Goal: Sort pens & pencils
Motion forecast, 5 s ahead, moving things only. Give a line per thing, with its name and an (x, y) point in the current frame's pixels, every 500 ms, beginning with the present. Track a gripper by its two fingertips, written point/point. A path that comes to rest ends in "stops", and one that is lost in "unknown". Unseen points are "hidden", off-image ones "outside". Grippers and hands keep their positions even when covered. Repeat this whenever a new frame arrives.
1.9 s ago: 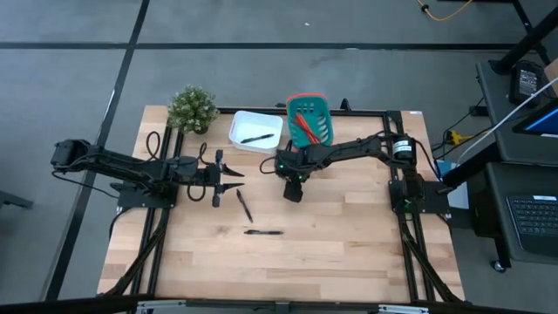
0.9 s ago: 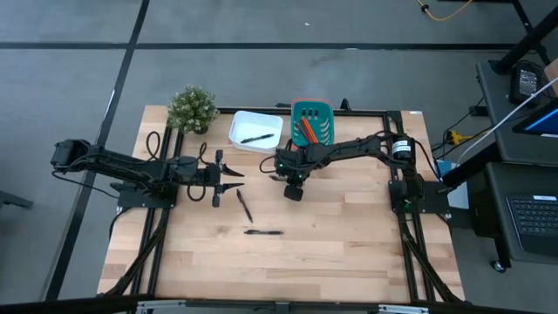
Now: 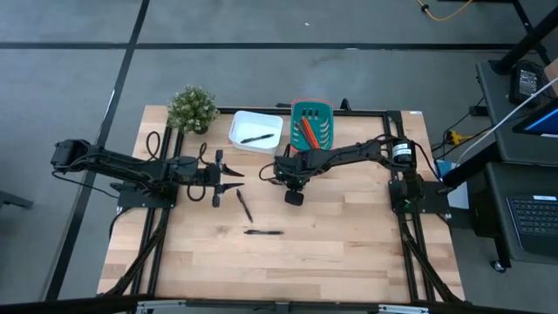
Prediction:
robot's right gripper: (291, 191)/(291, 189) (287, 192)/(287, 191) (287, 185)/(287, 184) (284, 182)/(284, 180) (286, 176)/(286, 176) (290, 177)/(290, 177) (301, 175)/(301, 174) (304, 172)/(305, 171) (299, 176)/(300, 175) (296, 184)/(297, 183) (297, 182)/(303, 177)

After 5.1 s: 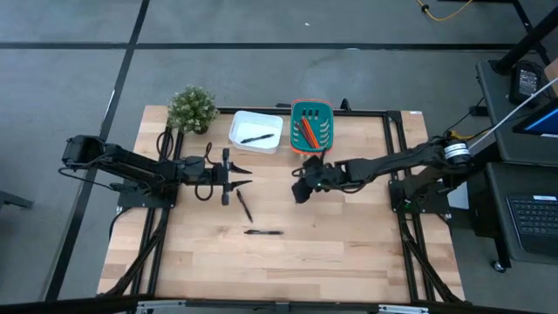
robot's left gripper: (253, 174)/(253, 181) (253, 174)/(253, 180) (253, 174)/(253, 180) (253, 174)/(253, 180) (253, 174)/(253, 180) (253, 174)/(253, 180) (253, 174)/(253, 181) (254, 172)/(254, 179) (254, 170)/(254, 177) (254, 171)/(254, 178) (274, 171)/(274, 178)
robot's right gripper: (295, 185)/(302, 180) (294, 188)/(302, 184) (294, 189)/(302, 185) (299, 188)/(307, 183) (304, 190)/(305, 188) (302, 190)/(303, 189) (290, 183)/(291, 182) (287, 182)/(287, 181) (284, 183)/(284, 181) stops

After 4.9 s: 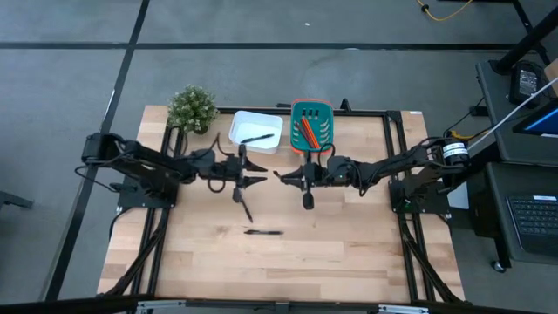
black pen: (282, 180) (293, 185) (300, 190) (303, 194) (303, 194) (303, 194) (303, 194) (303, 194) (303, 193) (300, 193) (295, 192)
robot's left gripper: (268, 172)/(267, 178) (283, 172)/(282, 179) (283, 173)/(282, 180) (283, 178)/(283, 185) (293, 181)/(292, 187) (301, 191)/(300, 197) (300, 194)/(300, 199) (299, 192)/(299, 197) (297, 193)/(297, 198) (291, 194)/(291, 195) (289, 194)/(289, 195)
robot's right gripper: (281, 180)/(281, 179) (281, 182)/(281, 182) (281, 183)/(281, 182) (289, 169)/(289, 168) (302, 162)/(303, 161) (311, 153)/(312, 152) (318, 152)/(319, 151) (329, 151)/(329, 149) (330, 153)/(330, 151) stops

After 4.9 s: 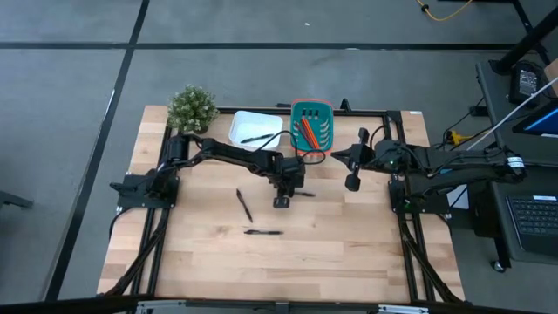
black pen: (297, 193) (282, 188) (276, 174) (276, 172) (276, 170) (276, 167) (276, 168) (276, 168) (275, 169) (274, 172) (269, 169)
robot's left gripper: (289, 194)/(289, 195) (277, 188)/(277, 189) (271, 181)/(271, 181) (274, 181)/(274, 181) (278, 169)/(278, 173) (277, 168)/(277, 173) (276, 166)/(276, 170) (275, 166)/(274, 171) (274, 172)/(274, 173) (274, 173)/(274, 174) (268, 172)/(268, 172)

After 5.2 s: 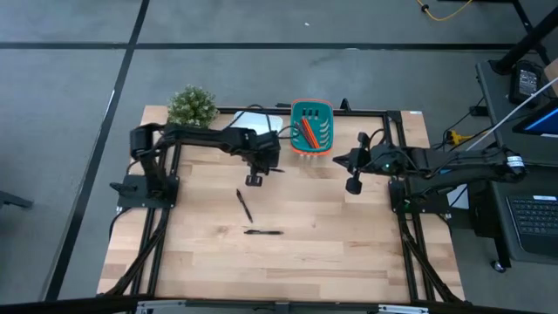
black pen: (267, 168) (263, 156) (261, 154) (258, 138) (256, 126) (255, 128) (253, 133) (251, 137) (252, 138) stops
robot's left gripper: (267, 169)/(267, 169) (265, 156)/(265, 157) (264, 153)/(264, 154) (264, 137)/(264, 138) (262, 122)/(263, 123) (254, 129)/(254, 129) (255, 132)/(255, 133) (253, 137)/(253, 138) (251, 137)/(251, 139) (252, 135)/(252, 139) (256, 143)/(256, 146)
robot's right gripper: (333, 160)/(333, 159) (330, 161)/(330, 160) (316, 169)/(316, 167) (306, 173)/(306, 172) (306, 169)/(306, 168) (306, 165)/(306, 163) (307, 159)/(307, 158) stops

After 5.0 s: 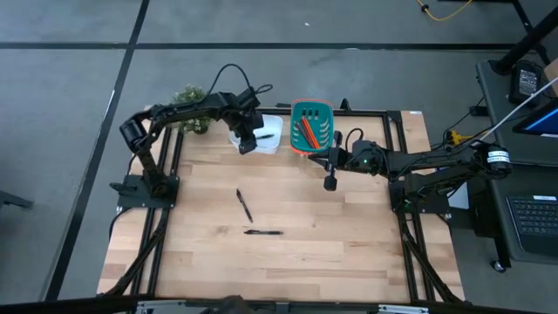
black pen: (263, 232) (263, 232) (263, 232) (263, 232) (263, 232) (263, 232) (263, 232) (263, 232) (264, 232) (264, 226) (263, 214)
robot's left gripper: (256, 143)/(256, 146) (261, 166)/(261, 170) (262, 192)/(262, 196) (261, 218)/(260, 222) (261, 233)/(261, 237) (261, 231)/(261, 235) (263, 231)/(262, 235) (265, 226)/(265, 231) (266, 228)/(266, 229) (267, 227)/(267, 228) (263, 218)/(263, 219)
robot's right gripper: (308, 157)/(308, 156) (307, 162)/(307, 161) (309, 164)/(309, 162) (310, 166)/(310, 164) (310, 166)/(310, 165) (310, 166)/(310, 165) (310, 167)/(310, 166) (310, 168)/(310, 167) (309, 175)/(309, 174) stops

